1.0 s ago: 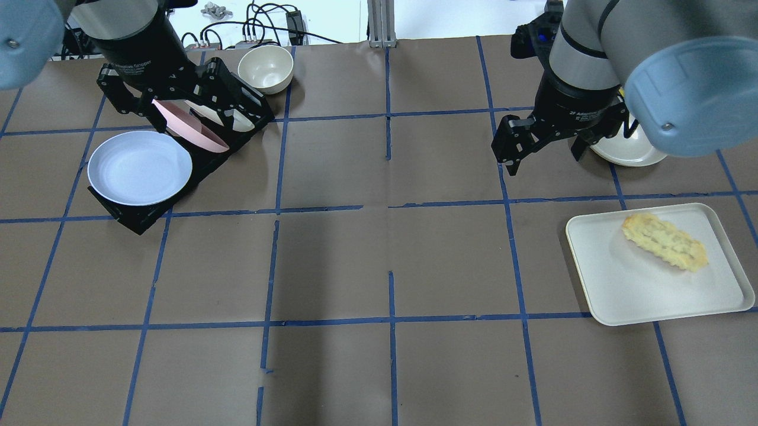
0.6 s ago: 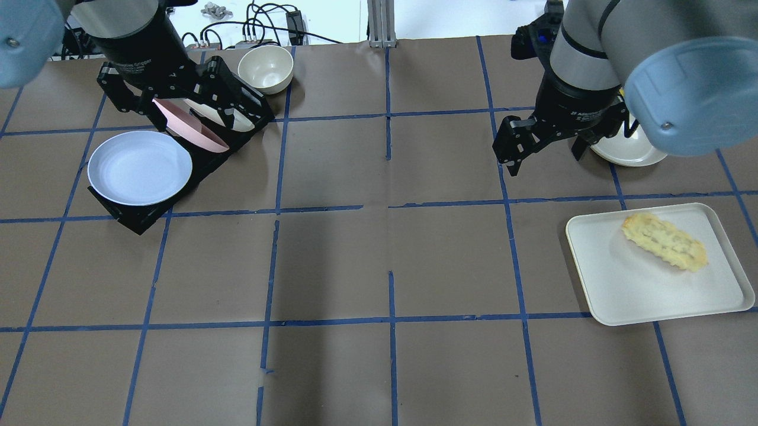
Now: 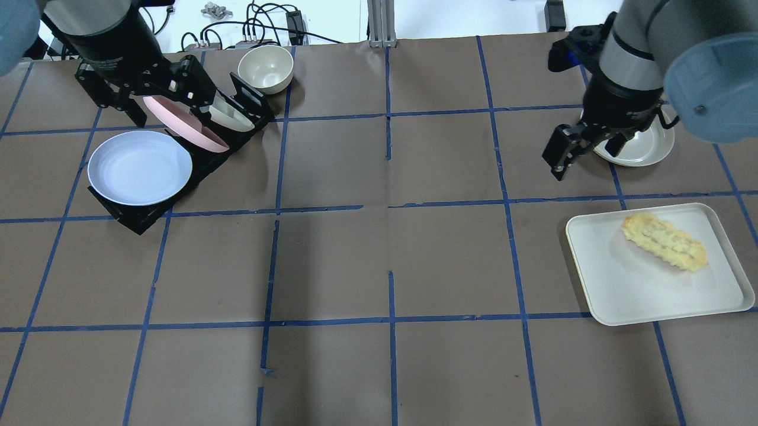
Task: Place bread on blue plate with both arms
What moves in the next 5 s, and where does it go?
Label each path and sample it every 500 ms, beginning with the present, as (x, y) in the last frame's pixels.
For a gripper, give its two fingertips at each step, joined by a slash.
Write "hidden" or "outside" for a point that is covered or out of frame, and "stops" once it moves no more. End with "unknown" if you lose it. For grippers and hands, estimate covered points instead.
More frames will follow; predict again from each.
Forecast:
blue plate: (140, 167) (140, 167) (140, 167) (140, 167) (140, 167) (140, 167) (133, 167) (122, 171) (149, 186) (240, 204) (333, 195)
yellow bread: (664, 240) (664, 240) (664, 240) (664, 240) (669, 239) (667, 222) (628, 190) (569, 170) (559, 176) stops
robot's left gripper: (125, 123)/(182, 122) (63, 127)/(107, 133) (46, 134)/(81, 142) (72, 147)/(101, 151) (85, 154)/(111, 157) (92, 159)/(114, 161) (98, 156)/(99, 156) (78, 153)/(80, 153) (106, 168)/(108, 168) (196, 186)/(198, 186) (287, 178)/(290, 178)
robot's right gripper: (585, 182)/(630, 159) (628, 216)/(661, 187) (641, 235)/(668, 207) (643, 245)/(668, 221) (652, 239)/(662, 231) (653, 213)/(657, 211) (618, 164)/(623, 162) (551, 160)/(556, 158) (542, 166)/(547, 163) stops

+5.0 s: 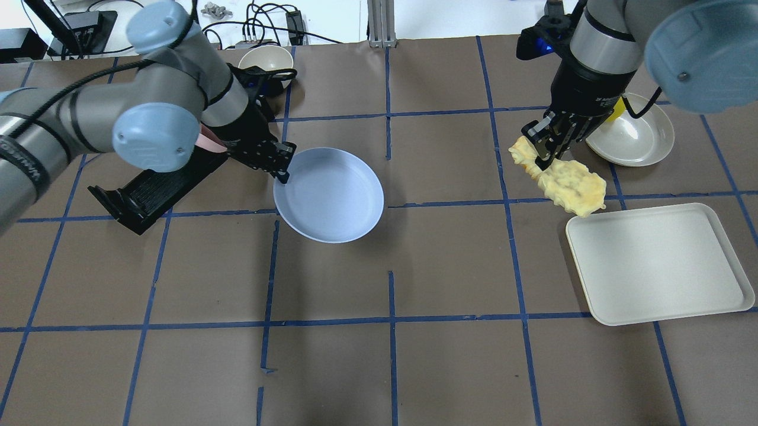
blue plate: (328, 195) (374, 194) (391, 199) stops
yellow bread: (559, 176) (557, 176) (548, 178) (511, 178) (468, 184) (424, 191) (403, 188) (402, 182) stops
robot's left gripper: (280, 178)/(283, 179) (333, 180)/(335, 180) (344, 178)/(350, 178) (285, 155)/(318, 154) (201, 154)/(254, 154) (161, 129)/(221, 131) stops
robot's right gripper: (541, 167)/(546, 165) (539, 166)/(544, 164) (533, 167)/(538, 165) (497, 167)/(502, 165) (429, 174)/(434, 173) (396, 183)/(401, 181) (383, 180)/(398, 173) (376, 166)/(411, 149) (413, 156)/(451, 136) (499, 153)/(548, 135) (552, 164)/(609, 149)

